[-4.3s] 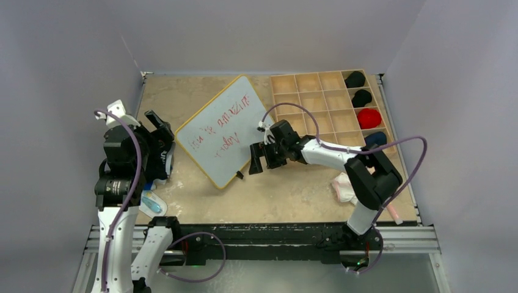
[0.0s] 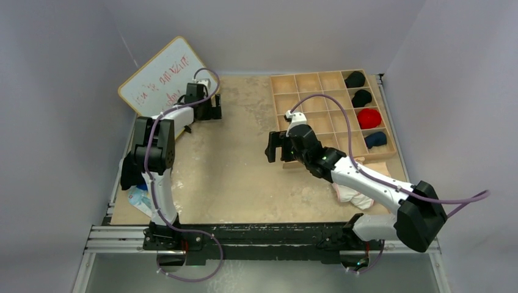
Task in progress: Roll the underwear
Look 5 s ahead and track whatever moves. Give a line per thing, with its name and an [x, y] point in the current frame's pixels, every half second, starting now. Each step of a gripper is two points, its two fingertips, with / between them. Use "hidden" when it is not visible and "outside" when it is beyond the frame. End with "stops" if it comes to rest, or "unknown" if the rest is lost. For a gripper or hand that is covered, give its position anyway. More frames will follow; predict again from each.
white underwear with pink trim: [353, 191] [353, 191] [353, 191] [353, 191] [353, 191] [354, 189] [341, 164] [287, 141] [253, 156] [252, 177] [257, 186]
robot's left gripper: [201, 117]/[221, 115] [197, 122]/[217, 120] [191, 124]/[212, 122] [222, 133]/[243, 133] [234, 146]/[255, 149] [222, 150]/[244, 154] [218, 153]/[241, 156] [196, 143]/[221, 139] [179, 145]/[202, 134] [198, 157]/[218, 148] [223, 168]/[242, 164]
robot's right gripper: [266, 151]/[287, 147] [263, 150]/[284, 146] [265, 152]/[287, 148] [314, 148]/[337, 153] [342, 176]/[358, 186] [353, 180]/[353, 180] [357, 146]/[357, 146] [299, 118]/[299, 118] [241, 138]/[241, 138] [277, 202]/[293, 196] [276, 189]/[291, 188]

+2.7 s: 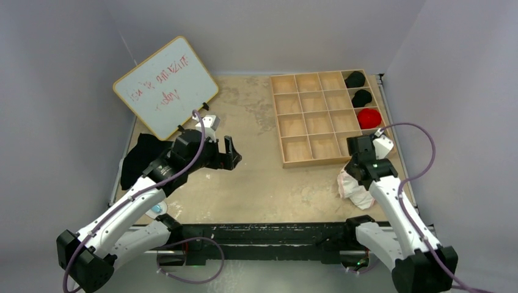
white underwear with pink trim: [355, 189] [333, 149] [269, 143] [244, 164] [257, 186] [257, 186] [256, 186] [254, 187] [252, 183] [248, 172] [239, 197]
robot's left gripper: [219, 153]/[241, 157] [216, 150]/[239, 152] [185, 143]/[209, 135] [179, 146]/[202, 135] [209, 160]/[229, 152] [220, 170]/[240, 166] [216, 167]/[236, 164] [210, 159]/[231, 152] [210, 164]/[232, 158] [199, 163]/[222, 155] [166, 155]/[192, 141]
robot's right gripper: [356, 170]/[356, 170] [342, 131]/[342, 131] [260, 126]/[260, 126] [259, 170]/[260, 169] [279, 190]/[295, 186] [274, 190]/[286, 189] [274, 197]/[274, 197] [266, 183]/[280, 184] [269, 204]/[279, 207] [251, 165]/[251, 165] [240, 172]/[240, 172]

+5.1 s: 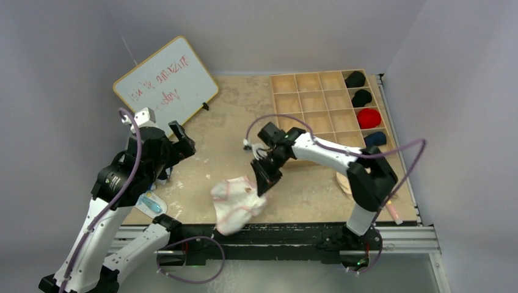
white underwear with pink trim: [237, 204] [246, 207] [246, 207] [246, 207] [246, 207] [239, 192] [237, 164] [283, 166] [268, 178] [249, 192] [248, 193]
robot's left gripper: [168, 154]/[194, 141] [215, 158]/[238, 156] [234, 166]/[254, 175] [240, 174]/[253, 184] [246, 175]/[252, 180] [239, 154]/[241, 154] [228, 146]/[230, 146] [270, 135]/[271, 136] [221, 177]/[223, 177] [216, 177]/[217, 176] [214, 174]/[216, 174]
robot's right gripper: [258, 194]/[259, 194] [270, 186]/[284, 184] [287, 202]/[302, 204] [293, 192]/[307, 194] [292, 194]/[306, 194] [282, 194]/[295, 193] [269, 171]/[282, 167] [303, 145]/[320, 145] [286, 169]/[300, 168] [265, 160]/[276, 158] [263, 161]/[271, 157]

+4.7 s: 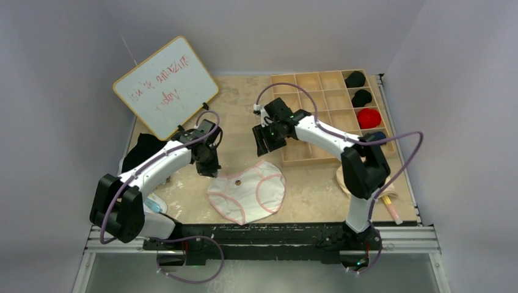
white underwear with pink trim: [248, 193] [248, 193] [243, 182] [235, 172] [228, 172] [229, 173] [229, 169] [228, 166] [230, 167] [233, 169] [235, 171]
robot's left gripper: [215, 175]/[217, 175] [214, 175]/[215, 175] [209, 173]/[210, 173] [195, 160]/[197, 159] [194, 156]/[195, 155] [191, 155]/[192, 155] [178, 158]/[199, 148] [182, 178]/[201, 164] [182, 181]/[201, 165] [190, 188]/[201, 175] [194, 183]/[200, 174]
robot's right gripper: [259, 154]/[269, 150] [264, 164]/[271, 160] [264, 157]/[264, 157] [267, 146]/[267, 146] [253, 144]/[253, 144] [250, 136]/[251, 135] [252, 130]/[259, 128] [239, 176]/[244, 173] [248, 186]/[253, 183] [240, 170]/[246, 166] [231, 159]/[238, 155]

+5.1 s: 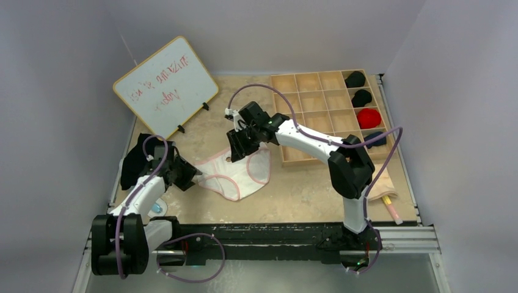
robot's left gripper: [194, 181]/[200, 172] [196, 178]/[199, 174] [197, 176]/[198, 175] [197, 173]/[197, 172] [189, 173]/[190, 172] [187, 175]/[194, 169] [192, 180]/[197, 175] [192, 176]/[197, 171] [195, 172]/[196, 171] [191, 159]/[192, 159] [217, 146]/[219, 145]
robot's right gripper: [232, 160]/[239, 157] [250, 183]/[255, 180] [254, 189]/[260, 185] [256, 188]/[261, 185] [246, 194]/[251, 191] [246, 177]/[252, 173] [251, 171]/[258, 166] [252, 170]/[259, 166] [254, 169]/[261, 164] [261, 159]/[269, 155] [266, 148]/[275, 146]

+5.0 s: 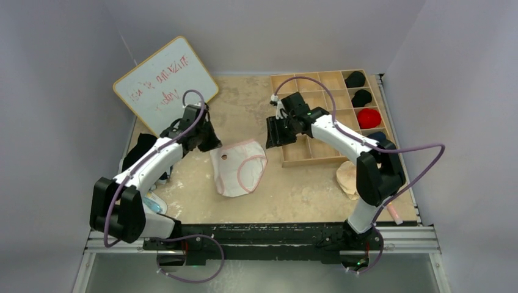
white underwear with pink trim: [239, 167] [247, 164] [248, 164] [248, 164] [248, 164] [247, 168] [240, 182] stops
robot's left gripper: [220, 145]/[222, 144] [255, 140]/[256, 140] [262, 144]/[267, 142] [234, 145]/[248, 137] [194, 176]/[210, 162] [189, 179]/[206, 165] [181, 177]/[198, 163] [204, 165]/[219, 155] [224, 173]/[236, 168] [224, 187]/[235, 182] [226, 193]/[236, 189]
robot's right gripper: [267, 146]/[276, 144] [278, 135]/[287, 136] [278, 138]/[287, 139] [275, 149]/[282, 149] [244, 179]/[249, 176] [245, 188]/[249, 186] [226, 209]/[230, 206] [251, 153]/[260, 150] [257, 160]/[264, 158] [252, 160]/[258, 159] [254, 158]/[254, 158]

